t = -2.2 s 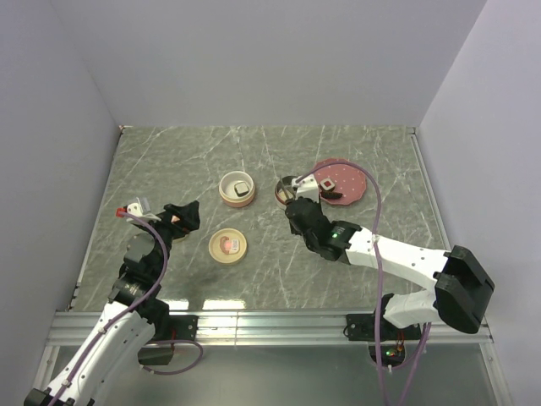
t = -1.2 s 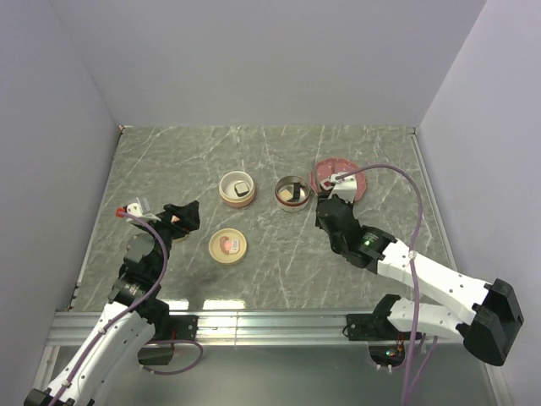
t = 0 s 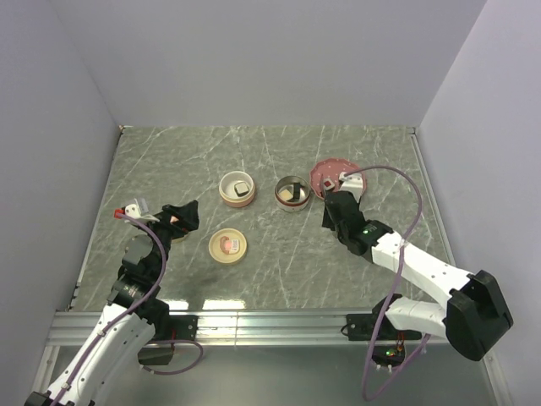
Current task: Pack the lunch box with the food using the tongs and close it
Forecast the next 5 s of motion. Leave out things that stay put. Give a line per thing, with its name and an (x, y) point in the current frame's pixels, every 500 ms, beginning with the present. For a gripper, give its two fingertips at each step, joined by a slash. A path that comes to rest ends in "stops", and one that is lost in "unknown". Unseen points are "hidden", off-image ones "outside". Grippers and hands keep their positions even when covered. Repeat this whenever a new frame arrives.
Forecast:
metal tongs: (331, 203) (328, 198) (327, 200) (327, 198) (329, 193) (327, 190) (324, 188) (305, 198) (300, 203) (298, 206) (296, 209)
sushi roll with red centre: (328, 184) (327, 183) hidden hidden hidden hidden (319, 168) (298, 179) (292, 184) (290, 186) (288, 188)
robot's right gripper: (329, 212)/(342, 213) (325, 206)/(338, 206) (324, 209)/(337, 209) (327, 207)/(337, 207) (329, 200)/(338, 200) (331, 194)/(341, 194) (326, 193)/(335, 193) (304, 208)/(313, 206) (298, 215)/(307, 212) (295, 217)/(304, 215) (294, 217)/(303, 214)

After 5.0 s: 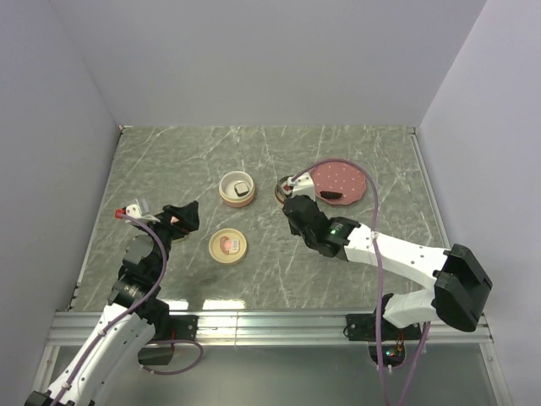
metal tongs: (296, 209) (294, 209) (295, 206) (297, 203) (317, 208) (331, 217) (335, 220) (335, 215) (333, 211) (331, 204) (330, 206)
dark brown oblong food piece: (331, 195) (331, 195) (331, 195) (331, 195) (331, 195) (331, 195) (331, 195) (333, 193) (332, 189) (332, 182) (332, 183)
robot's right gripper: (294, 217)/(303, 214) (293, 217)/(302, 215) (293, 214)/(305, 211) (294, 213)/(306, 210) (314, 218)/(327, 217) (328, 232)/(341, 233) (332, 230)/(344, 231) (331, 224)/(342, 226) (328, 220)/(340, 222) (327, 211)/(339, 213) (328, 216)/(339, 218)

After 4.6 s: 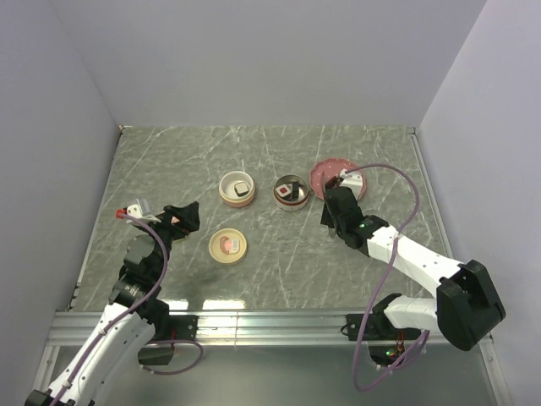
metal tongs: (330, 204) (330, 207) (331, 209) (335, 202) (328, 197) (303, 202) (278, 201) (265, 201) (257, 200) stops
dark brown oblong food piece: (332, 182) (332, 183) (332, 184) (333, 178) (323, 174) (293, 178) (266, 179) (252, 181) (243, 183) stops
robot's right gripper: (327, 212)/(339, 213) (328, 218)/(339, 219) (331, 216)/(337, 217) (337, 207)/(342, 207) (332, 201)/(338, 201) (306, 211)/(312, 210) (280, 207)/(285, 206) (266, 207)/(271, 205) (261, 207)/(266, 205) stops

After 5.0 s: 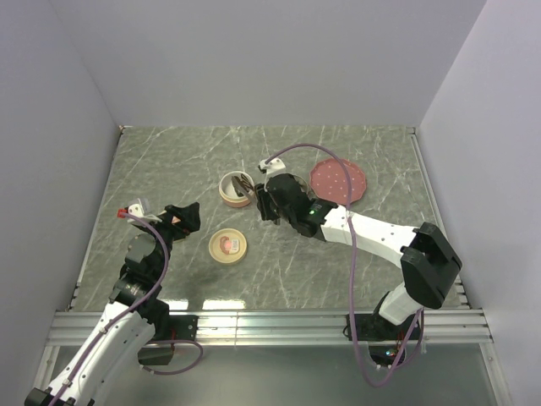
metal tongs: (256, 199) (256, 196) (256, 191) (292, 190) (329, 189) (364, 192) (377, 207) (376, 211) (377, 199) (377, 192) (377, 190)
robot's right gripper: (259, 205)/(267, 202) (258, 203)/(267, 199) (259, 200)/(268, 196) (275, 195)/(284, 192) (322, 190)/(331, 190) (364, 199)/(374, 202) (373, 210)/(382, 214) (373, 219)/(382, 222) (373, 210)/(382, 213) (375, 197)/(384, 199) (374, 197)/(382, 199)

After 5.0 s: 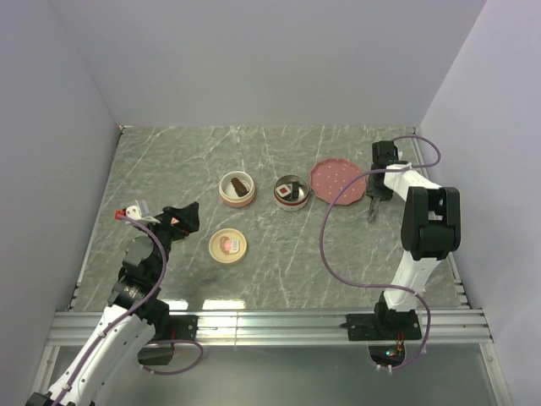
round cream lid with pink handle: (227, 246) (227, 246) (227, 246) (227, 246) (227, 246) (227, 246) (227, 246) (232, 246) (234, 246) (237, 242) (256, 213)
robot's left gripper: (172, 210)/(195, 202) (171, 210)/(195, 202) (171, 210)/(195, 202) (173, 212)/(197, 204) (186, 217)/(208, 209) (210, 230)/(233, 225) (214, 242)/(235, 236) (220, 243)/(231, 241) (226, 240)/(232, 239) (233, 237)/(233, 237) (254, 205)/(255, 205)
robot's right gripper: (373, 197)/(383, 199) (371, 197)/(385, 201) (371, 201)/(389, 206) (370, 188)/(390, 195) (344, 198)/(362, 201) stops

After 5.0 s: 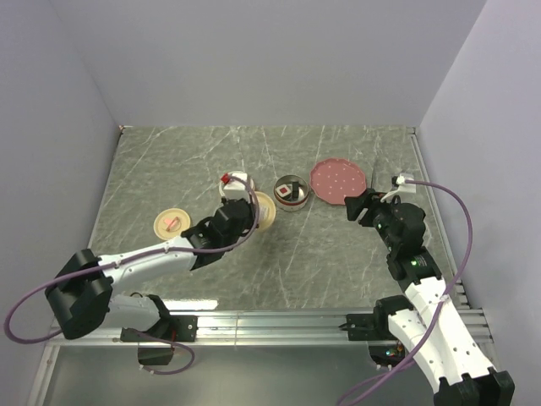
round cream lid with pink handle: (258, 211) (285, 176) (290, 183) (292, 187) stops
robot's left gripper: (254, 205)/(255, 205) (282, 172)/(283, 172) (293, 177)/(293, 177) (292, 181)/(293, 181) (291, 181)/(291, 181) (291, 180)/(291, 180) (283, 180)/(293, 180) (277, 182)/(292, 183) (270, 183)/(285, 184) (245, 191)/(260, 192) (192, 208)/(210, 202)

